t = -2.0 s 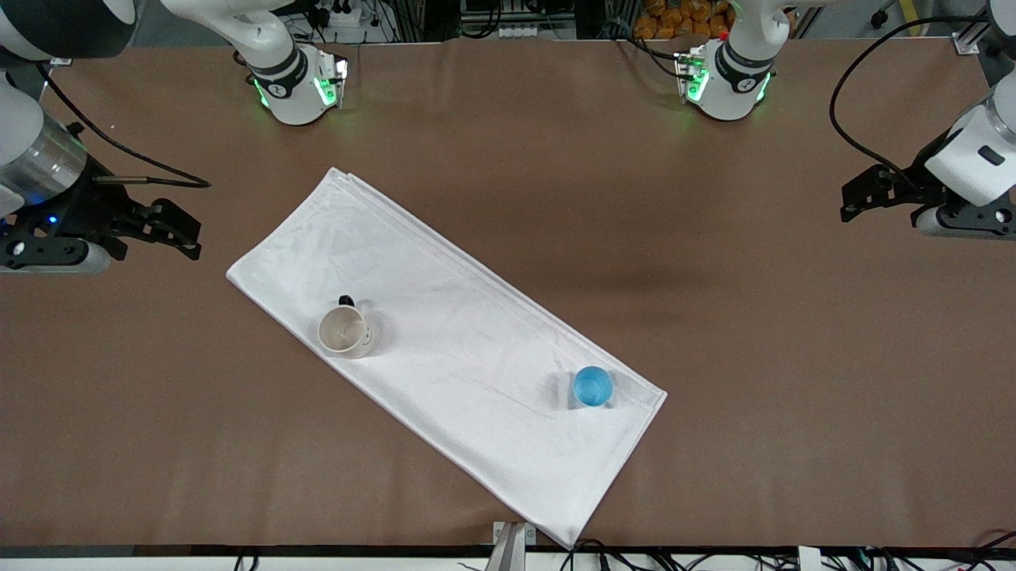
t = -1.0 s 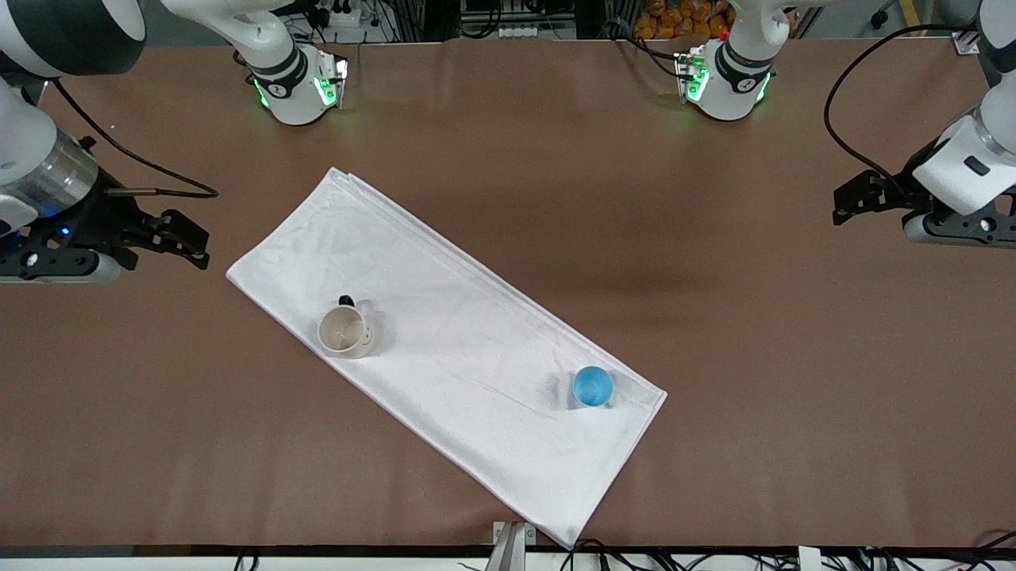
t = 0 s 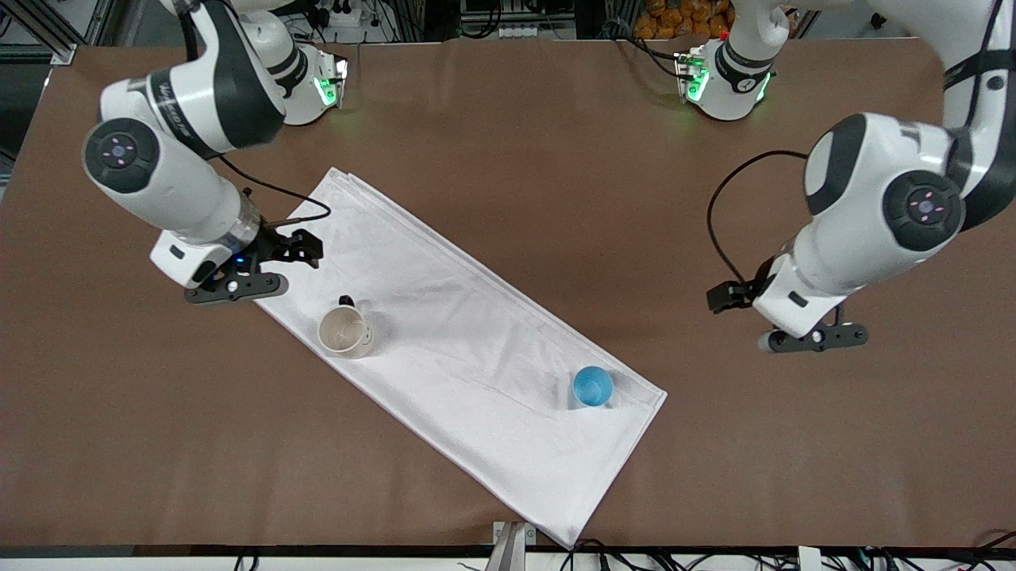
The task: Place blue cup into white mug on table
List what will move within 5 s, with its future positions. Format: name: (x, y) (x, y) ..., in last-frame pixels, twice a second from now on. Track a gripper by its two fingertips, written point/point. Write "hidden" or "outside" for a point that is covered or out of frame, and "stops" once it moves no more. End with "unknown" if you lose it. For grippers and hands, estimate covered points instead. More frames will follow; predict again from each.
white mug: (346, 330) (346, 330) (346, 330) (346, 330) (352, 335) (373, 332) (481, 282) (559, 247) (575, 244) (570, 259) (565, 271)
blue cup: (592, 387) (592, 387) (592, 387) (592, 387) (591, 387) (613, 397) (678, 365) (630, 314) (624, 324) (603, 313) (593, 308)
robot's left gripper: (717, 309)/(771, 304) (636, 362)/(683, 351) (602, 390)/(644, 382) (590, 388)/(629, 381) (600, 386)/(609, 384) (625, 398)/(627, 397) (696, 364)/(698, 363) (649, 313)/(651, 313) (642, 322)/(644, 321) (625, 314)/(627, 313) (612, 306)/(614, 306)
robot's right gripper: (260, 271)/(313, 263) (297, 280)/(343, 272) (328, 293)/(370, 287) (341, 303)/(368, 299) (351, 308)/(359, 307) (372, 303)/(381, 302) (482, 252)/(491, 251) (560, 219)/(568, 220) (575, 219)/(583, 219) (571, 233)/(579, 233) (563, 246)/(578, 247)

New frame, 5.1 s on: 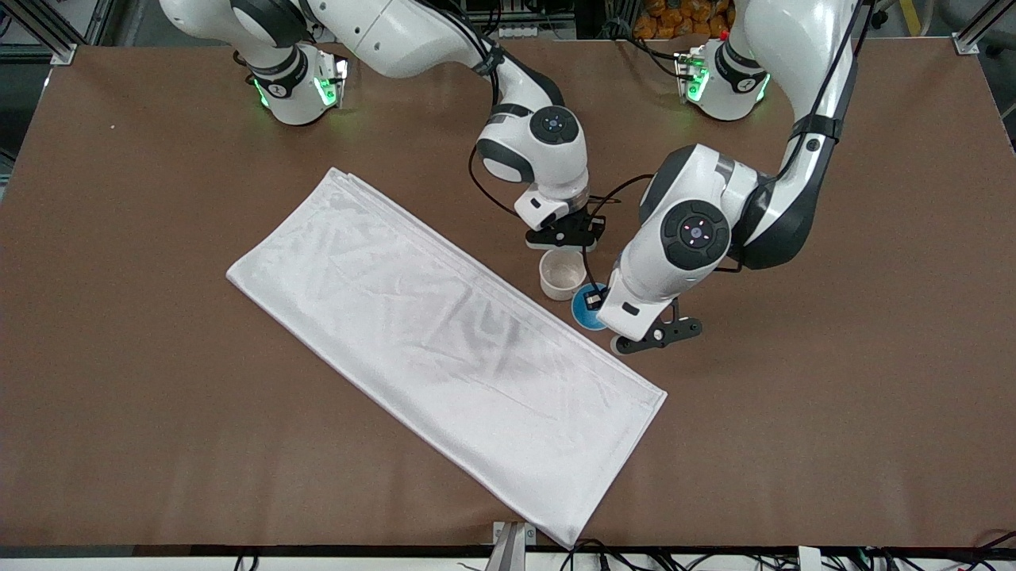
blue cup: (592, 308) (573, 292) (559, 274) stops
robot's left gripper: (610, 305)/(612, 305) (590, 290)/(592, 290) (574, 270)/(576, 269) (575, 270)/(577, 269) (576, 270)/(579, 270) (568, 278)/(601, 268) (661, 321)/(711, 310) (755, 332)/(811, 327) (784, 263)/(841, 256) (813, 221)/(872, 213) (839, 187)/(902, 181)
robot's right gripper: (562, 247)/(582, 248) (556, 195)/(603, 196) (520, 142)/(572, 141) (430, 138)/(490, 134) (290, 184)/(356, 175) (164, 222)/(234, 213) (130, 233)/(195, 224) (130, 237)/(193, 228) (132, 246)/(194, 237) stops

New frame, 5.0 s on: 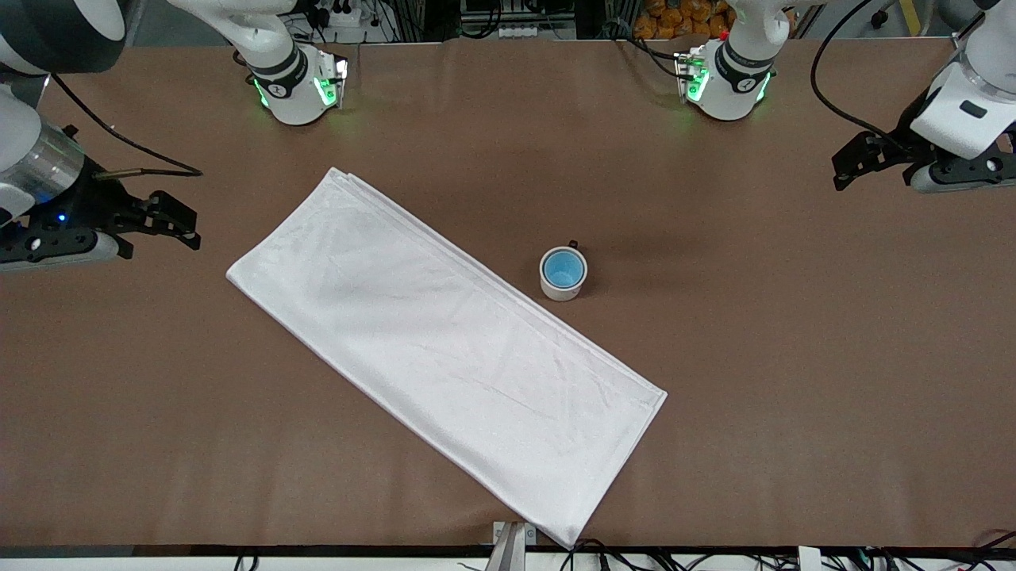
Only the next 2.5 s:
robot's left gripper: (839, 187)/(902, 181) (819, 177)/(883, 175) (839, 177)/(905, 175) (853, 179)/(920, 177) (877, 181)/(945, 177) (871, 189)/(939, 186)
robot's right gripper: (134, 253)/(196, 244) (126, 254)/(188, 247) (89, 225)/(155, 219) (83, 220)/(149, 215) (82, 213)/(148, 208) (76, 207)/(143, 202)

